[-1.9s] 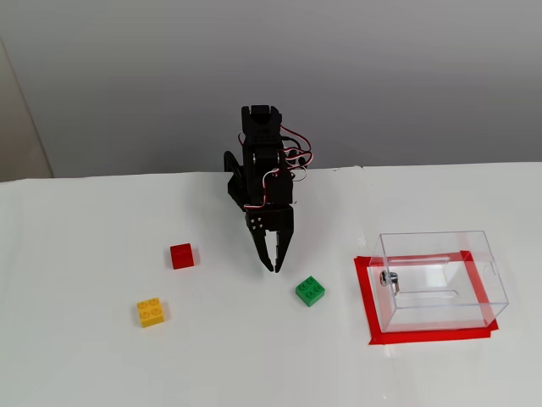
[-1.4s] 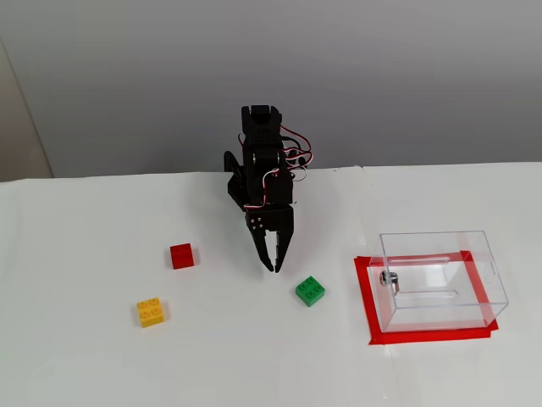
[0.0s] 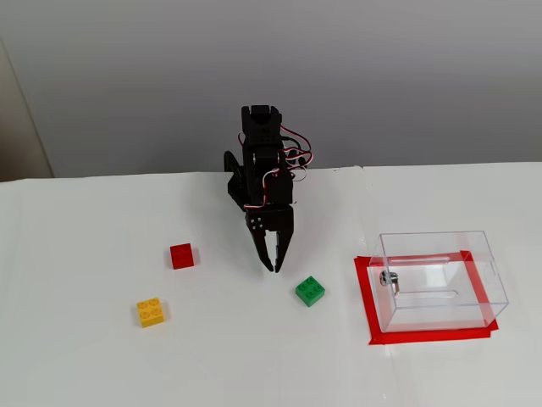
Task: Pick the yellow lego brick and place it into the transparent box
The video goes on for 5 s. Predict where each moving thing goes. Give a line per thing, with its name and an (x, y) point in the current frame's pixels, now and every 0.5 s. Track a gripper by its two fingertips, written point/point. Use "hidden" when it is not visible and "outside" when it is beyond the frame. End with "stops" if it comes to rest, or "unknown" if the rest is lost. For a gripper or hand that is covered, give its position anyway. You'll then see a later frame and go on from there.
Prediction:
black robot gripper: (272, 270)/(277, 271) (255, 258)/(261, 259) (239, 245)/(244, 247) (220, 242)/(225, 244) (198, 252)/(202, 255) (175, 263)/(178, 267) (155, 275)/(157, 280) (143, 288)/(145, 295) (140, 296)/(142, 308) (144, 303)/(147, 320) (146, 304)/(149, 322)

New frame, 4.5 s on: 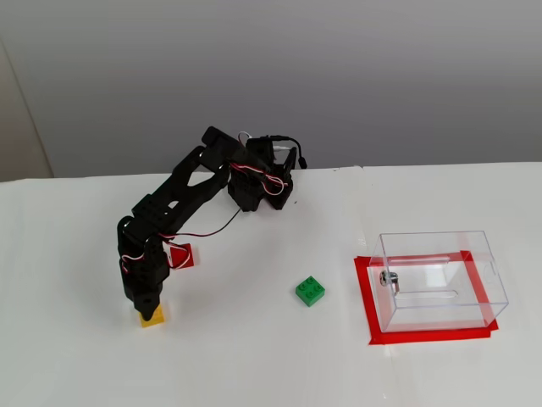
yellow lego brick: (150, 312) (150, 313) (151, 315) (152, 316) (161, 296) (170, 276) (213, 247) (306, 208) (383, 196) (426, 211) (442, 237)
black robot gripper: (144, 303)/(147, 320) (146, 304)/(149, 322) (147, 306)/(151, 324) (149, 308)/(153, 326) (156, 288)/(165, 305) (163, 268)/(177, 284) (202, 243)/(224, 252) (290, 212)/(322, 206) (367, 206)/(395, 188) (412, 223)/(434, 200) (429, 248)/(449, 226)

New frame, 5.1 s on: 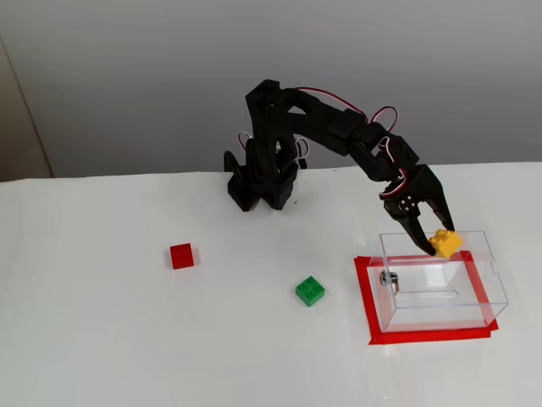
yellow lego brick: (445, 242) (440, 258) (433, 279) (439, 290) stops
black robot gripper: (433, 254)/(452, 231) (431, 258)/(454, 234) (425, 263)/(453, 237) (422, 265)/(451, 238) (424, 264)/(451, 238) (432, 251)/(442, 243) (388, 248)/(394, 246) (334, 247)/(340, 248) (293, 247)/(298, 248) (275, 252)/(280, 254) (272, 261)/(277, 263)

